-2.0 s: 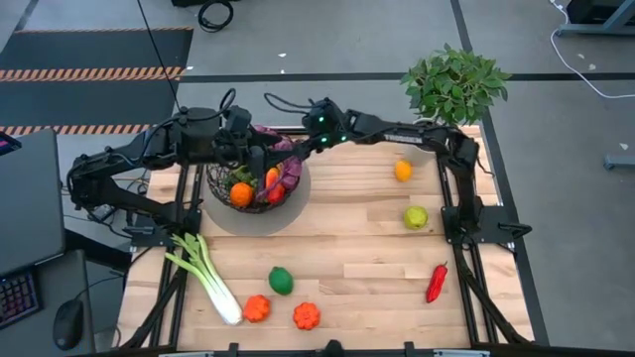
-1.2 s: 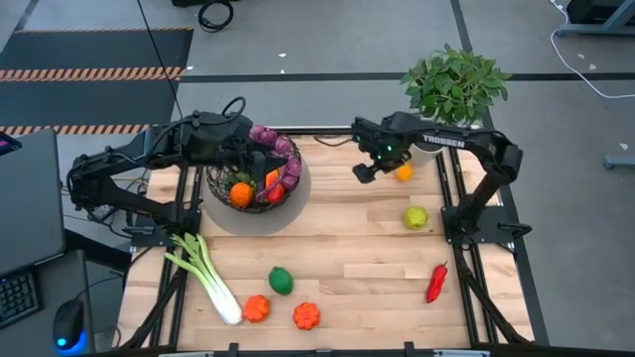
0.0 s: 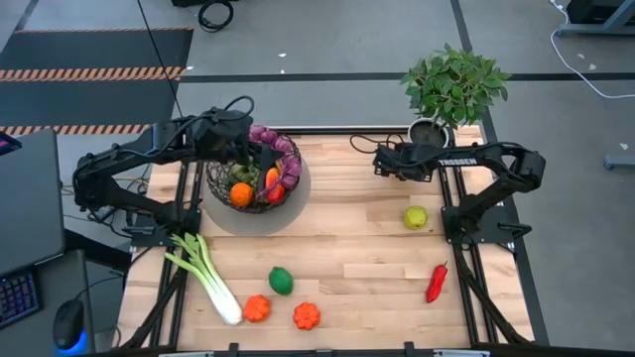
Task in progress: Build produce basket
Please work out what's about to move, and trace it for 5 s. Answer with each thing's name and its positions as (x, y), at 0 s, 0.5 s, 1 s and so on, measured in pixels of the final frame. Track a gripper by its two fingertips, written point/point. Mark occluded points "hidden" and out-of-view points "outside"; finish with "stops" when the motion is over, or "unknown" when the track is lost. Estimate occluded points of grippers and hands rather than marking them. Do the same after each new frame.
yellow lemon: hidden (401, 172) hidden (340, 144) (307, 144) (279, 150) (259, 161) (238, 172) (227, 178) stops
robot's left gripper: (265, 147)/(284, 154) (263, 150)/(281, 159) (263, 149)/(281, 159) (250, 134)/(271, 142) (240, 111)/(262, 115) (237, 105)/(257, 107) (232, 107)/(252, 113) (231, 112)/(250, 123) (235, 117)/(252, 130) (233, 120)/(250, 134) (232, 123)/(249, 136)
robot's right gripper: (390, 169)/(409, 172) (391, 171)/(409, 175) (383, 172)/(393, 174) (332, 151)/(341, 151) (313, 147)/(320, 144) (270, 162)/(278, 155) (262, 169)/(276, 159) (323, 173)/(343, 165) (369, 201)/(391, 200) (400, 211)/(423, 212) (404, 214)/(427, 215)

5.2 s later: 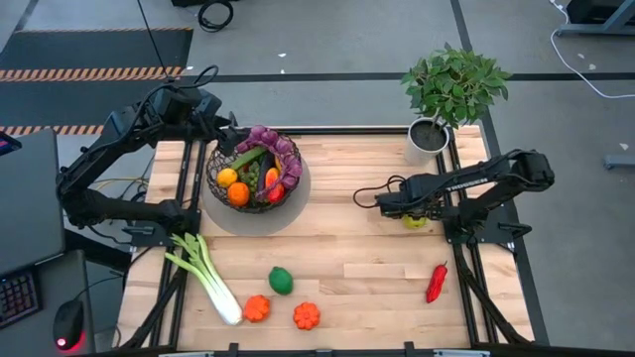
yellow-green pear: (416, 217) (408, 215) (359, 193) (301, 177) (274, 176) (257, 195) (254, 199) stops
robot's left gripper: (232, 123)/(249, 136) (232, 123)/(249, 136) (231, 124)/(249, 136) (238, 123)/(255, 137) (232, 116)/(251, 126) (230, 125)/(247, 135) (242, 136)/(258, 151) (271, 147)/(280, 164) (287, 163)/(292, 183) stops
robot's right gripper: (403, 215)/(426, 216) (405, 217)/(427, 219) (354, 195)/(373, 198) (295, 177)/(310, 170) (261, 179)/(275, 166) (274, 171)/(290, 158) (342, 202)/(364, 190) (371, 245)/(396, 237) (407, 282)/(435, 282) (428, 289)/(455, 289) (427, 272)/(452, 273)

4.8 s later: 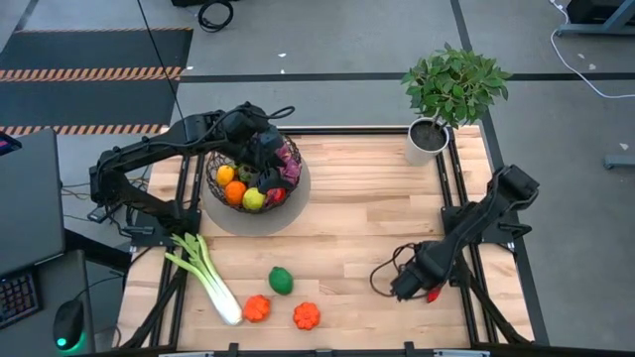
red chili pepper: (437, 283) (437, 283) (437, 283) (434, 284) (431, 286) (408, 260) (381, 227) (362, 193) (345, 159) (336, 144) (333, 144)
robot's left gripper: (286, 166)/(292, 185) (285, 166)/(293, 183) (285, 166)/(293, 183) (285, 165)/(293, 182) (285, 162)/(295, 178) (289, 164)/(299, 180) (297, 165)/(306, 179) (315, 138)/(324, 150) (337, 150)/(349, 165) (330, 141)/(346, 157) (333, 146)/(341, 154)
robot's right gripper: (426, 283)/(451, 284) (420, 278)/(444, 279) (430, 282)/(454, 281) (421, 284)/(444, 283) (418, 284)/(433, 280) (417, 282)/(422, 280) (374, 231)/(378, 231) (361, 148)/(364, 148) (342, 142)/(344, 141) (333, 141)/(334, 141) (331, 142)/(332, 142)

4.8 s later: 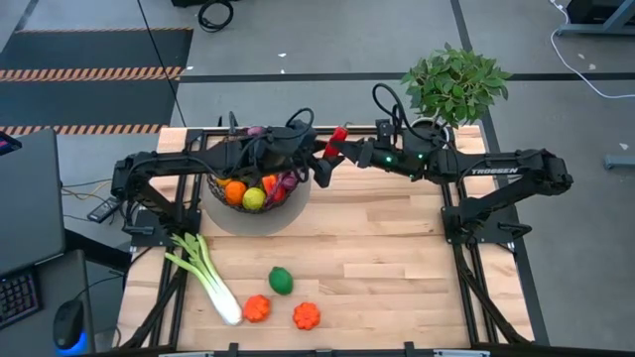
red chili pepper: (334, 144) (331, 145) (294, 139) (262, 158) hidden (244, 169) stops
robot's left gripper: (330, 143)/(344, 156) (334, 150)/(337, 153) (293, 149)/(299, 152) (244, 155)/(255, 158) (252, 178)/(272, 186) (254, 236)/(278, 235) (273, 273)/(296, 268) (279, 274)/(301, 269) (272, 275)/(294, 269) (271, 281)/(294, 275) (271, 284)/(293, 280)
robot's right gripper: (331, 142)/(332, 142) (330, 147)/(332, 147) (335, 164)/(341, 162) (339, 174)/(348, 171) (349, 194)/(360, 188) (358, 213)/(364, 200) (359, 216)/(363, 201) (363, 222)/(367, 206) (367, 226)/(370, 211) (369, 227)/(372, 212) (371, 228)/(375, 213)

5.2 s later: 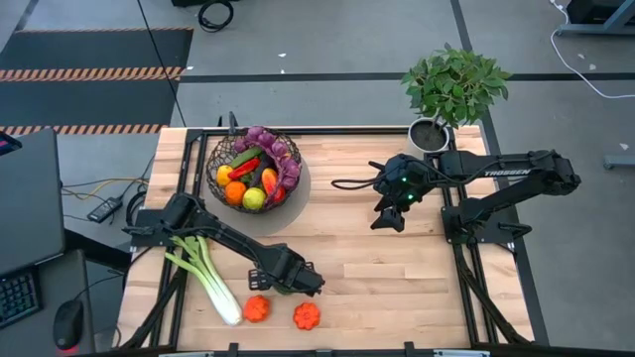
green lime: (283, 281) (288, 273) (275, 184) (265, 169) (260, 157) (265, 155) (267, 157) (250, 174) hidden hidden hidden
robot's left gripper: (271, 282)/(294, 279) (277, 272)/(296, 269) (264, 206)/(284, 208) (252, 157)/(272, 164) (246, 149)/(265, 158) (255, 147)/(274, 155) (263, 144)/(281, 154) (255, 143)/(276, 158) (264, 184)/(290, 190) (259, 257)/(288, 259) (247, 294)/(275, 300)
robot's right gripper: (371, 228)/(375, 213) (375, 223)/(379, 208) (375, 216)/(381, 201) (372, 212)/(381, 200) (367, 205)/(377, 194) (367, 204)/(376, 194) (367, 205)/(377, 194) (367, 205)/(377, 194) (374, 214)/(383, 201) (379, 227)/(383, 211) (382, 239)/(384, 221)

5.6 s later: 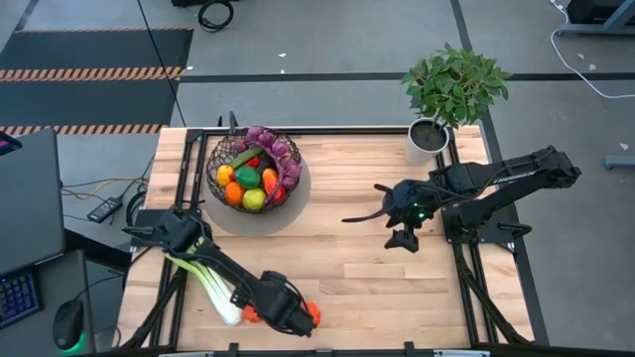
small orange pumpkin: (256, 308) (253, 311) (253, 272) (253, 223) (253, 174) (263, 164) hidden hidden (266, 164) stops
robot's left gripper: (246, 303)/(271, 313) (243, 306)/(267, 316) (250, 292)/(276, 302) (256, 210)/(283, 213) (244, 165)/(271, 170) (242, 146)/(267, 157) (258, 172)/(285, 176) (283, 235)/(309, 235) (309, 275)/(334, 277) (290, 263)/(314, 269) (271, 260)/(295, 268)
robot's right gripper: (386, 248)/(387, 229) (387, 250)/(389, 231) (386, 248)/(388, 229) (384, 246)/(387, 228) (379, 240)/(386, 225) (372, 231)/(382, 217) (373, 231)/(381, 217) (381, 244)/(384, 226) (390, 262)/(393, 245) (381, 294)/(384, 277) (343, 334)/(344, 309)

